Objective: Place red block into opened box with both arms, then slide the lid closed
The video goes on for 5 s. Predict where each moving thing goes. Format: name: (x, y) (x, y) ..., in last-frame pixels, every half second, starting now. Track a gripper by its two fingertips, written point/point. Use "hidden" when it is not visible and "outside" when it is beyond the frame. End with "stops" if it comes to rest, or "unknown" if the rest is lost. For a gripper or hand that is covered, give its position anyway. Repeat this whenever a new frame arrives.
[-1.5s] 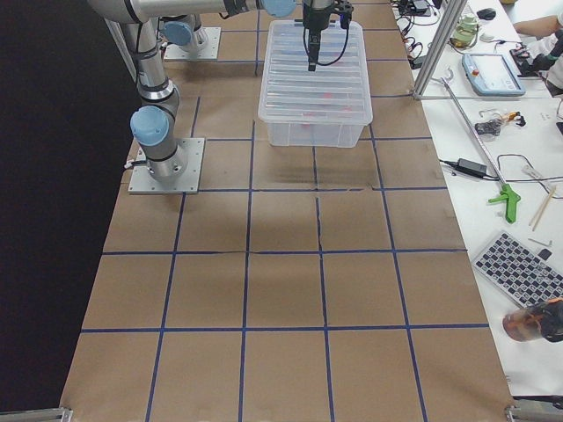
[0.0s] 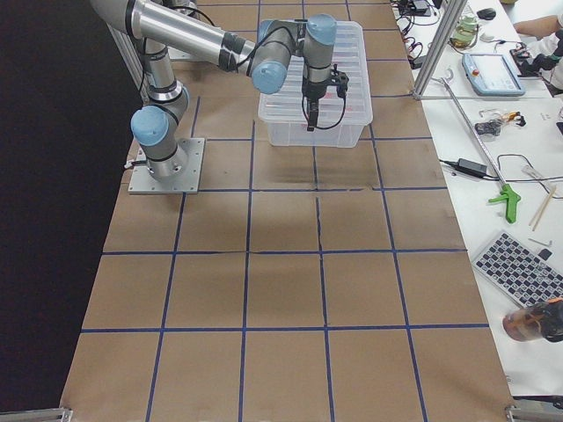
clear plastic box lid: (315, 70) (315, 70) (315, 73) (315, 77) (316, 82) (316, 86) (316, 89) (316, 93) (317, 96) (317, 100) (318, 104)
robot's left gripper: outside outside outside/(286, 3) (307, 8)/(290, 11) (316, 17)/(298, 18) (321, 27)/(304, 27) (318, 34)/(303, 32) (315, 33)/(308, 32) (316, 20)/(309, 19) (315, 6)/(307, 6) (313, 27)/(306, 27)
robot's right gripper: (309, 112)/(310, 131) (304, 117)/(305, 135) (303, 121)/(304, 139) (303, 126)/(305, 145) (302, 132)/(305, 151) (303, 136)/(306, 155) (304, 139)/(307, 157) (304, 144)/(308, 163) (304, 149)/(308, 168) (304, 154)/(309, 173) (304, 159)/(308, 179)

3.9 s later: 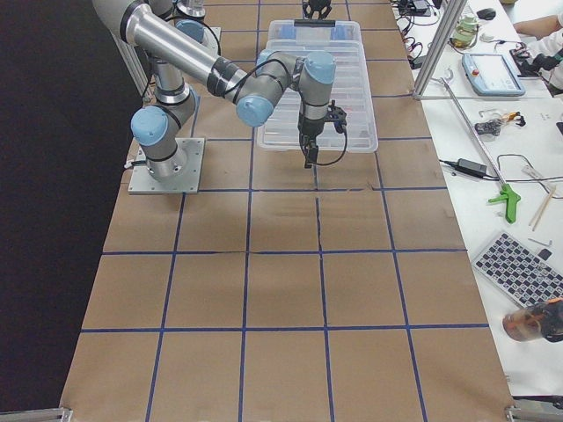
robot's left gripper: (316, 25)/(309, 25) (315, 6)/(308, 6) (313, 21)/(306, 20) (313, 44)/(306, 44) (315, 59)/(308, 59) (317, 61)/(309, 61) (324, 47)/(306, 45) (316, 13)/(296, 11) outside outside outside
robot's right gripper: (304, 148)/(308, 167) (304, 152)/(309, 172) (304, 158)/(308, 178) (308, 156)/(312, 176) (322, 131)/(326, 150) (326, 87)/(327, 106) (317, 57)/(316, 73) (311, 54)/(308, 70) (311, 55)/(309, 71) (319, 75)/(319, 94) (326, 115)/(327, 136)

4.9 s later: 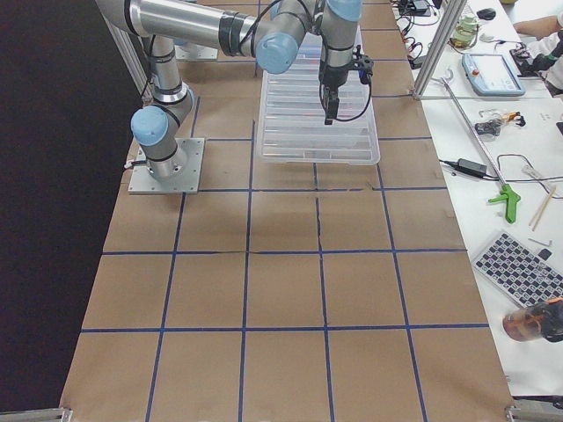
clear plastic box lid: (318, 105) (318, 105) (318, 105) (318, 103) (318, 99) (318, 96) (318, 90) (318, 84) (318, 78) (317, 73) (316, 71)
robot's right gripper: (326, 103)/(328, 124) (322, 152)/(322, 174) (312, 170)/(310, 192) (307, 169)/(305, 190) (309, 164)/(307, 186) (311, 157)/(310, 179) (313, 147)/(313, 169) (313, 139)/(314, 160) (310, 133)/(311, 155) (309, 128)/(311, 150) (309, 124)/(311, 146)

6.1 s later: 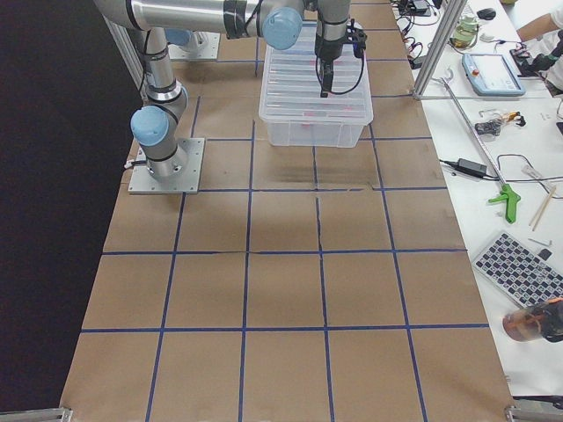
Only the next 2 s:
robot's right gripper: (322, 79)/(324, 99) (318, 52)/(315, 69) (311, 50)/(308, 66) stops

